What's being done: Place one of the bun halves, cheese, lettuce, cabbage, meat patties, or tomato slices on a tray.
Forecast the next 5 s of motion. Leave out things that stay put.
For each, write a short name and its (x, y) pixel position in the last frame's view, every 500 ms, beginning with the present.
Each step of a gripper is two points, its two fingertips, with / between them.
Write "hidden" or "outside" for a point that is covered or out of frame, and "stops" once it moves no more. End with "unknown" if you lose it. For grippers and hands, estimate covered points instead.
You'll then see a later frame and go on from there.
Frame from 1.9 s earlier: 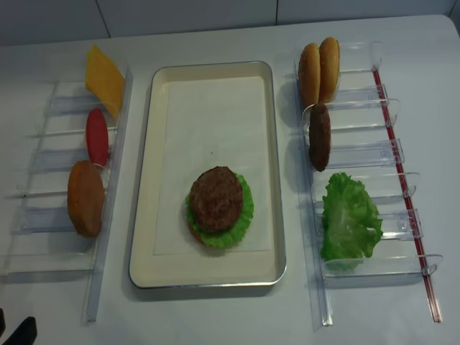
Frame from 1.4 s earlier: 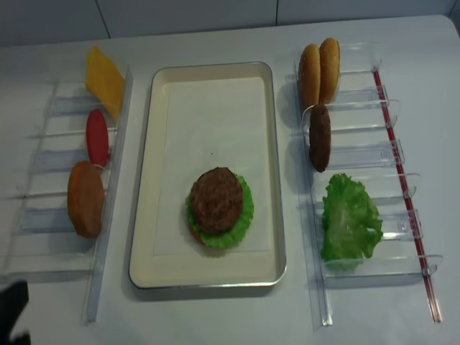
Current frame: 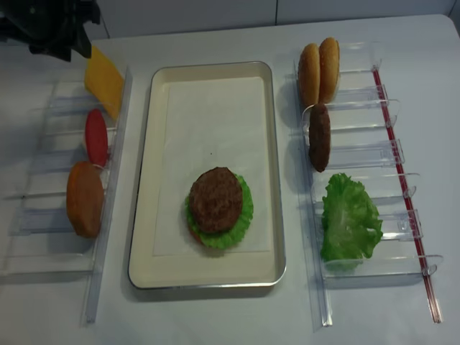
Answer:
orange-yellow cheese slice: (105, 82) (105, 82) (105, 82) (105, 82) (103, 73) (100, 50) (99, 42) (147, 108) (203, 153) (224, 178) (222, 191)
black gripper: (90, 57)/(69, 60) (98, 63)/(79, 66) (102, 64)/(85, 67) (102, 68)/(91, 70) (99, 64)/(94, 65) (94, 46)/(90, 47) (92, 39)/(89, 42) (137, 105)/(135, 111) (194, 151)/(192, 158) (217, 176)/(214, 182) (213, 190)/(211, 196)

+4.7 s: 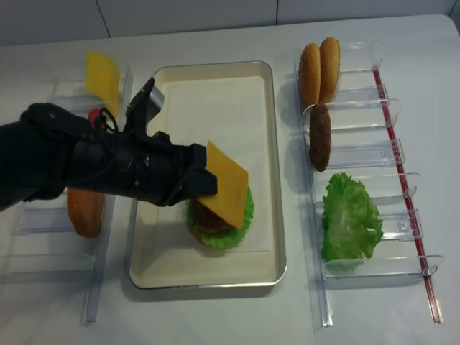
orange-yellow cheese slice: (224, 185) (221, 195) stops
black gripper: (216, 183)/(214, 190) (210, 195)/(208, 201) (211, 195)/(209, 202) (211, 194)/(209, 202) (207, 192)/(201, 201) (183, 191)/(171, 194) (134, 161)/(119, 160) (84, 183)/(71, 170) (34, 253)/(28, 220) (7, 306)/(4, 291) (34, 329)/(18, 319)

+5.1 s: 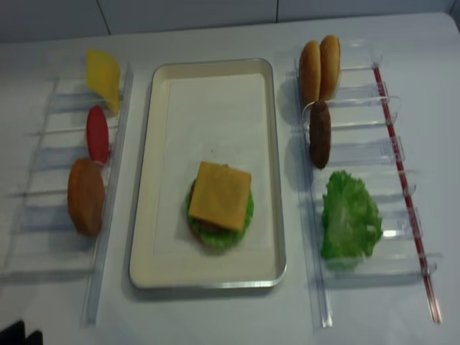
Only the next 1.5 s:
black gripper: (40, 332)/(22, 321) (41, 327)/(23, 316) (23, 314)/(3, 311) (20, 312)/(0, 310)

